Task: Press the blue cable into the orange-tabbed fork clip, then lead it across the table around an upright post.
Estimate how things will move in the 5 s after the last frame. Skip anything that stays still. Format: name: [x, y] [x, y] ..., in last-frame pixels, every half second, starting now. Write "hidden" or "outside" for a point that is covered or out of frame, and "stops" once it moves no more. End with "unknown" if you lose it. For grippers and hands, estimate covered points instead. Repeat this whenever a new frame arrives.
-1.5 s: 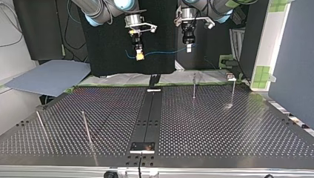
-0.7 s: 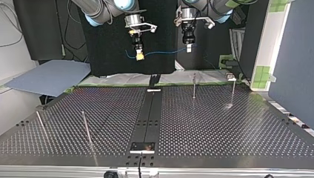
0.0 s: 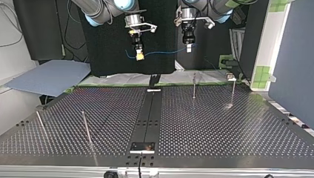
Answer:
blue cable: [168, 53] [168, 53] [168, 53] [168, 53] [174, 50] [175, 53] [175, 56] [175, 60] [177, 59] [177, 62] [177, 66]
robot's left gripper: [189, 51] [189, 51] [189, 52] [189, 52] [191, 47] [192, 48] [197, 55] [199, 58] [201, 55] [201, 58] [202, 64]
robot's right gripper: [140, 57] [140, 57] [140, 57] [141, 57] [150, 53] [149, 52] [150, 59] [148, 65] [151, 64] [152, 64] [150, 69]

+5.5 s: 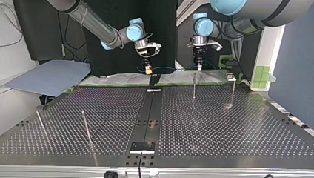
blue cable: [176, 69] [176, 70] [177, 71] [177, 73] [177, 74] [176, 76] [176, 78] [176, 80] stops
robot's left gripper: [200, 70] [200, 68] [201, 73] [201, 78] [205, 84] [205, 82] [206, 84] [207, 86] [209, 83] [205, 77] [202, 71]
robot's right gripper: [150, 70] [149, 73] [150, 73] [148, 74] [145, 76] [144, 73] [141, 78] [138, 84] stops

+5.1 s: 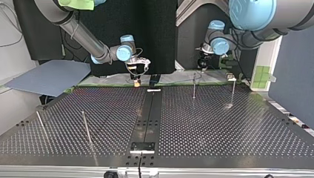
robot's left gripper: [201, 70] [201, 69] [198, 70] [198, 70] [200, 69] [199, 69] [194, 69] [191, 70] [190, 73] [187, 74] [184, 77]

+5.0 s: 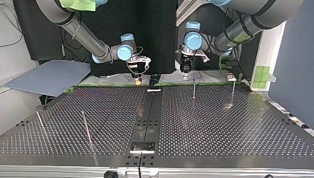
blue cable: [181, 81] [181, 81] [181, 81] [180, 81] [180, 82] [180, 82] [179, 83] [176, 85] [173, 88] [170, 91] [168, 97]
robot's left gripper: [184, 77] [183, 80] [184, 85] [183, 85] [182, 87] [182, 87] [182, 87] [183, 86] [179, 90] [175, 94] [174, 98]
robot's right gripper: [139, 81] [139, 81] [139, 81] [139, 81] [139, 81] [139, 81] [139, 81] [138, 80] [136, 84] [134, 91] [131, 97]

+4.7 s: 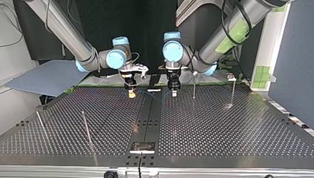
blue cable: [169, 93] [167, 99] [162, 110] [156, 122] [148, 130] [140, 133] [125, 131] [111, 129] [107, 133] stops
robot's left gripper: [175, 95] [174, 101] [175, 109] [173, 118] [165, 129] [157, 136] [143, 137] [130, 136] [119, 139] [120, 138] [122, 135]
robot's right gripper: [133, 93] [128, 100] [121, 109] [105, 120] [88, 123] [74, 125] [55, 128] [40, 127] stops

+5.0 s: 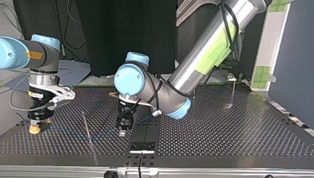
blue cable: [107, 132] [108, 132] [108, 131] [108, 130] [108, 129] [108, 128] stops

